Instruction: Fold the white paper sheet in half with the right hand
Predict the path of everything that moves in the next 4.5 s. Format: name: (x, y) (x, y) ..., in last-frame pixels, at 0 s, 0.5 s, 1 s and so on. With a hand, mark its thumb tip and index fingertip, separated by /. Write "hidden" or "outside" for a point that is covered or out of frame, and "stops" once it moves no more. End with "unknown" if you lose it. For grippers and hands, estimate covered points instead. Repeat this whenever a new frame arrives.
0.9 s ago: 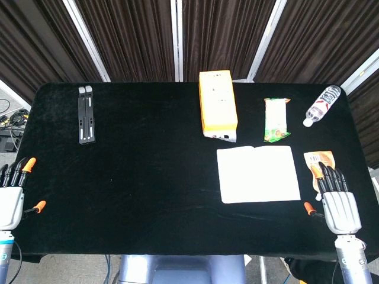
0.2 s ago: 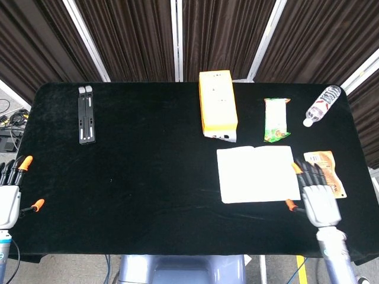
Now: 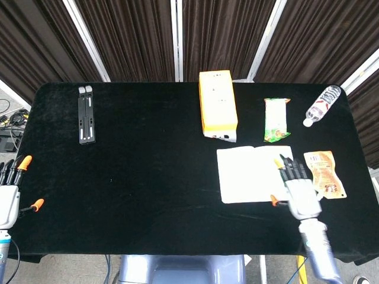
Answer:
white paper notebook: (258, 175) (258, 175) (258, 175) (258, 175) (258, 175) (259, 173) (260, 170) (267, 167) (275, 168) (275, 170)
right robot hand: (272, 195)/(275, 159) (239, 201)/(240, 166) (237, 205)/(237, 170) (237, 205)/(238, 172) (237, 204)/(238, 171) (237, 201)/(238, 167) (239, 194)/(241, 162) (257, 181)/(265, 153) (290, 180)/(302, 149) (300, 188)/(312, 154)

